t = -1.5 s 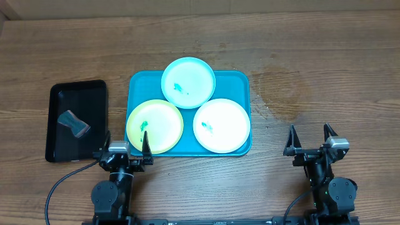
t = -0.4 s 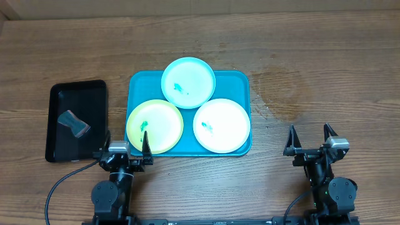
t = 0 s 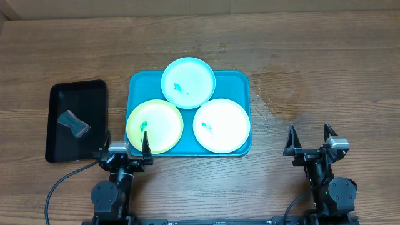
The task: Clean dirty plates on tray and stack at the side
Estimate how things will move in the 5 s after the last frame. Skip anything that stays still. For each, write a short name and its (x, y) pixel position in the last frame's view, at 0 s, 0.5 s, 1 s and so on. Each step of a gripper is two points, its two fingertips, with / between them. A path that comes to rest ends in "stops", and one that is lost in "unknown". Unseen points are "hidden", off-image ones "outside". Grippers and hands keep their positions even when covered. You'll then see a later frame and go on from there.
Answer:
green and pink sponge: (74, 124) hidden hidden hidden (74, 124) (74, 127) (75, 129) (74, 125) (72, 123) (67, 112) (75, 115)
robot's left gripper: (111, 133)/(144, 133) (121, 131)/(158, 152) (86, 99)/(130, 103) (50, 100)/(83, 80) (50, 131)/(70, 105) (69, 141)/(88, 118) (79, 127)/(79, 127) (62, 127)/(84, 108) (71, 118)/(72, 118) (52, 82)/(52, 81) (84, 121)/(84, 120)

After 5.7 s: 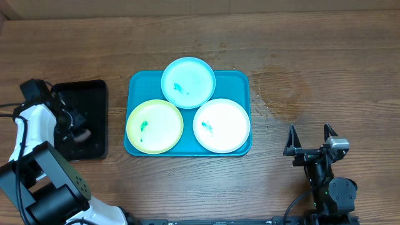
green and pink sponge: (79, 132) (112, 132) (145, 131) (154, 125) stops
robot's left gripper: (78, 127)/(78, 126) (87, 101)/(87, 101) (147, 131)/(147, 131) (150, 121)/(165, 118) (119, 89)/(144, 79) (103, 88)/(131, 76) (101, 89)/(130, 77) (101, 89)/(130, 77) (101, 89)/(130, 77) (108, 90)/(128, 82) (135, 109)/(151, 103)
robot's right gripper: (291, 126)/(324, 125) (291, 126)/(324, 125) (291, 126)/(324, 125) (291, 126)/(324, 125) (291, 126)/(324, 124) (299, 133)/(332, 113) (266, 86)/(290, 63) (182, 104)/(196, 102) (176, 114)/(187, 113) (179, 120)/(186, 119) (182, 121)/(185, 121)

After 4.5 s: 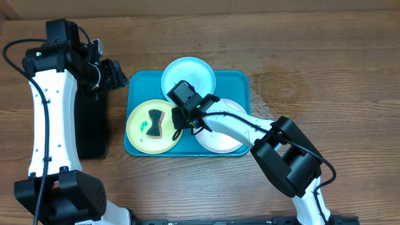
green and pink sponge: (155, 124) (155, 124) (155, 124) (153, 126) (141, 123) (148, 120) (151, 120) (141, 126) (154, 125) (139, 129) (108, 117)
robot's left gripper: (110, 89)/(128, 82) (136, 110)/(152, 105) (149, 120)/(163, 117) (154, 126)/(154, 126) (135, 121)/(135, 121) (158, 115)/(158, 115) (147, 118)/(147, 118) (137, 119)/(137, 119) (160, 129)/(160, 129) (132, 135)/(132, 135) (109, 102)/(109, 102)

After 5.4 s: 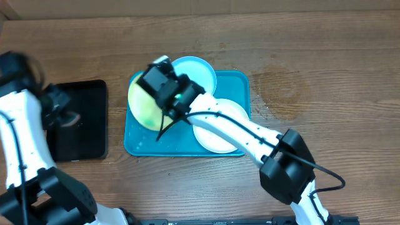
green and pink sponge: (68, 118) (61, 125) (96, 118) (132, 112) (141, 117) (144, 124) (146, 131) (148, 127) (151, 123) (148, 117) (137, 109)
yellow plate: (152, 103) (152, 92) (155, 106) (159, 120) stops
robot's left gripper: (63, 114)/(63, 114) (56, 121)/(56, 120) (80, 109)/(80, 109) (130, 106)/(130, 106) (146, 122)/(152, 118) (142, 130)/(153, 125) (140, 132)/(149, 127) (146, 134)/(146, 134) (134, 133)/(134, 133) (164, 126)/(164, 126) (139, 124)/(139, 124)
robot's right gripper: (177, 85)/(177, 85) (166, 80)/(166, 80) (190, 92)/(190, 92) (187, 116)/(187, 116) (186, 115)/(186, 115) (186, 115)/(186, 115) (186, 115)/(186, 115) (187, 115)/(187, 115) (184, 116)/(184, 116) (187, 114)/(187, 114) (187, 114)/(188, 114)

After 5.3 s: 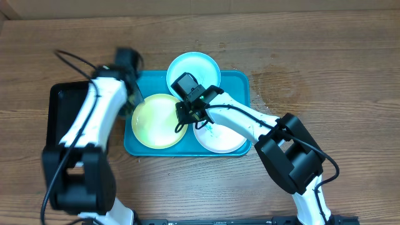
green and pink sponge: (130, 104) hidden hidden (78, 110) (79, 110) (79, 108) (79, 107) stops
yellow plate: (160, 121) (156, 109) (152, 91) (160, 82) (242, 82) (286, 92) (289, 98) stops
light blue plate: (193, 77) (193, 77) (193, 77) (193, 77) (193, 77) (193, 77) (193, 77) (193, 77) (193, 77) (187, 82) (182, 84)
robot's left gripper: (122, 108)/(122, 108) (80, 95)/(80, 95) (72, 105)/(72, 105) (73, 107)/(73, 107) (73, 106)/(73, 106) (74, 104)/(74, 104) (73, 103)/(74, 103) stops
robot's right gripper: (187, 115)/(187, 115) (171, 73)/(171, 73) (180, 61)/(180, 61) (182, 70)/(182, 70) (285, 80)/(285, 80) (316, 97)/(320, 99) (285, 58)/(303, 65) (208, 67)/(228, 64) (205, 67)/(222, 62) (208, 68)/(208, 68) (184, 82)/(189, 79)

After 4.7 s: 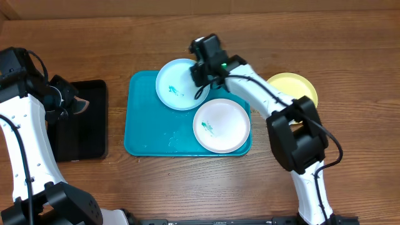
green and pink sponge: (79, 105) (80, 105) (80, 104) (80, 104) (80, 103) (81, 103) (96, 99) (119, 92) (129, 94) (136, 99) (143, 104)
light blue plate: (182, 84) (182, 84) (181, 85) (180, 86) (174, 92) (160, 107) (155, 112) (156, 110) stops
robot's left gripper: (74, 102)/(74, 102) (76, 101)/(76, 101) (75, 100)/(75, 100) (75, 100)/(75, 100) (75, 100)/(75, 100) (76, 100)/(76, 100) (79, 99)/(79, 99) (111, 94)/(112, 94) (150, 95)/(151, 95) (149, 110)/(149, 110) (142, 103)/(142, 103)
robot's right gripper: (198, 73)/(198, 73) (191, 70)/(199, 65) (202, 65)/(211, 60) (195, 71)/(204, 65) (196, 73)/(196, 72) (178, 100)/(183, 97) (176, 98)/(182, 94) (183, 103)/(183, 103) (186, 105)/(186, 105) stops

